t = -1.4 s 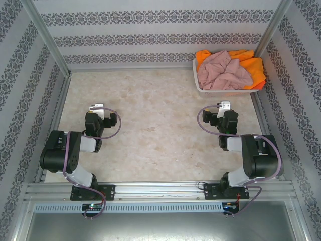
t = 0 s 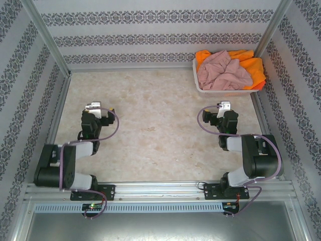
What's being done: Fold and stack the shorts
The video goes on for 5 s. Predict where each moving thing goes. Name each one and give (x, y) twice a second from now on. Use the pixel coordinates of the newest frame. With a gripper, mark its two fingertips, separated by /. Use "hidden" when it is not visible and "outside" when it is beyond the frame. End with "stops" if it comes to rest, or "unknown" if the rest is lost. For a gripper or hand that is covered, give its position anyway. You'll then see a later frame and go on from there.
pink drawstring shorts: (224, 72) (224, 72) (224, 72) (224, 72) (224, 72) (206, 58) (162, 76) (145, 119) (145, 119) (146, 117) (146, 115)
robot's left gripper: (92, 109)/(110, 108) (81, 96)/(101, 95) (98, 105)/(115, 107) (99, 107)/(116, 110) (99, 109)/(116, 111) (98, 109)/(115, 111) (94, 107)/(112, 111) (95, 108)/(111, 108) (104, 115)/(115, 110) (110, 106)/(118, 99) (118, 105)/(121, 102)
robot's right gripper: (207, 110)/(223, 110) (217, 93)/(235, 95) (213, 71)/(230, 73) (208, 74)/(216, 74) (214, 62)/(214, 62) (205, 25)/(205, 25) (167, 30)/(168, 30) (171, 104)/(182, 98) (139, 136)/(149, 126) (133, 154)/(141, 142) (139, 150)/(147, 140)

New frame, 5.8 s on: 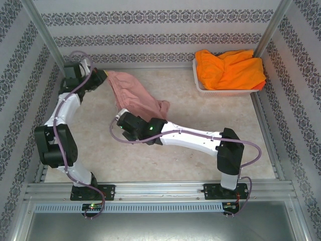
pink drawstring shorts: (136, 99) (95, 93) (108, 94) (146, 129) (150, 131) (150, 131) (150, 131) (149, 131) (146, 132) (145, 133) (144, 129)
robot's left gripper: (106, 74)/(106, 74) (58, 25)/(58, 25) (126, 30)/(126, 30) (177, 86)/(177, 86) (165, 64)/(179, 68) (122, 89)/(136, 85) (127, 105)/(138, 98) (119, 105)/(128, 97) (112, 99)/(120, 90) (117, 108)/(126, 99) (115, 110)/(125, 101)
robot's right gripper: (131, 128)/(131, 128) (80, 109)/(81, 108) (145, 111)/(145, 111) (192, 144)/(192, 144) (197, 146)/(206, 150) (176, 130)/(189, 133) (179, 143)/(193, 146) (184, 145)/(196, 150) (179, 119)/(192, 124) (167, 104)/(180, 108) (165, 103)/(177, 107)

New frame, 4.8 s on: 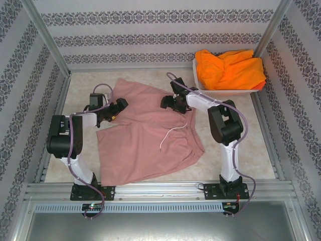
pink drawstring shorts: (145, 133) (141, 125) (142, 119) (142, 119) (142, 119) (142, 119) (142, 119) (142, 117) (142, 115) stops
robot's left gripper: (117, 113)/(127, 104) (114, 102)/(124, 93) (109, 90)/(119, 82) (94, 110)/(107, 101) (94, 153)/(103, 140) (93, 168)/(100, 157) (99, 170)/(103, 164) (102, 165)/(102, 165) (96, 143)/(97, 143) (95, 138)/(95, 138) (96, 138)/(96, 138)
robot's right gripper: (164, 106)/(177, 110) (166, 98)/(178, 102) (167, 92)/(179, 97) (167, 83)/(182, 83) (180, 105)/(197, 102) (185, 112)/(201, 110) (187, 116)/(203, 114) (187, 118)/(203, 116) (182, 139)/(191, 125) (188, 147)/(186, 133) (186, 147)/(183, 135)

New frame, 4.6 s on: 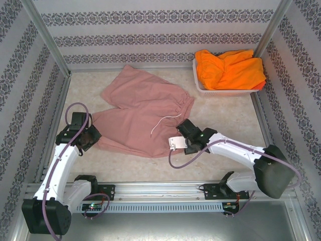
pink drawstring shorts: (141, 114) (141, 114) (141, 114) (143, 114) (133, 115) (126, 121) (130, 119) (135, 118) (136, 119) (136, 119) (141, 121)
robot's left gripper: (95, 138)/(95, 137) (96, 138)/(96, 138) (96, 138)/(96, 137) (95, 137)/(95, 137) (70, 108)/(70, 108) (72, 84)/(72, 84) (93, 72)/(93, 71) (111, 67)/(111, 67) (101, 58)/(116, 51) (113, 107)/(125, 99) (114, 127)/(126, 118)
robot's right gripper: (187, 147)/(185, 134) (186, 147)/(183, 136) (187, 148)/(184, 137) (186, 145)/(186, 144) (173, 143)/(173, 142) (173, 152)/(173, 152) (177, 142)/(177, 141) (181, 138)/(183, 136) (179, 125)/(193, 121) (157, 134)/(171, 137) (166, 131)/(180, 134)

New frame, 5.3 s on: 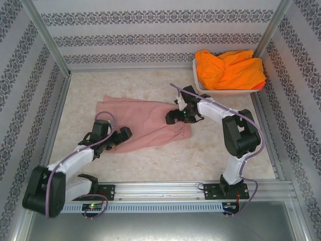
pink drawstring shorts: (139, 125) (136, 126) (136, 126) (136, 126) (136, 123) (135, 117) (136, 119) (136, 119) (138, 121) stops
robot's left gripper: (117, 140)/(130, 132) (93, 103)/(107, 94) (94, 110)/(102, 104) (98, 106)/(103, 103) (100, 98)/(100, 98) (100, 86)/(100, 86) (94, 88)/(103, 80) (114, 126)/(124, 117) (109, 130)/(119, 122) (160, 103)/(162, 103) (179, 120)/(179, 120)
robot's right gripper: (169, 122)/(183, 122) (161, 121)/(175, 118) (165, 132)/(179, 131) (167, 132)/(181, 132) (168, 133)/(182, 133) (168, 133)/(182, 133) (167, 131)/(181, 131) (164, 121)/(178, 123) (173, 126)/(187, 131) (188, 118)/(202, 124) (188, 121)/(201, 127)

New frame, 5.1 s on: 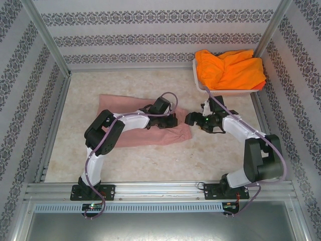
pink drawstring shorts: (138, 122) (137, 123) (137, 123) (132, 123) (155, 125) (173, 126) (173, 124) (168, 127) (167, 127) stops
robot's left gripper: (176, 123)/(176, 123) (173, 128)/(173, 128) (173, 128)/(173, 128) (168, 124)/(171, 124) (139, 106)/(151, 105) (132, 120)/(144, 117) (140, 127)/(144, 126) (145, 136)/(147, 136) (131, 126)/(141, 124) (136, 113)/(146, 109) (156, 129)/(166, 126)
robot's right gripper: (186, 122)/(198, 128) (179, 128)/(189, 132) (180, 129)/(186, 132) (178, 128)/(178, 128) (203, 124)/(203, 124) (220, 105)/(221, 105) (199, 99)/(200, 99) (173, 107)/(173, 107) (143, 119)/(154, 120) (166, 98)/(178, 107) (163, 94)/(174, 104)

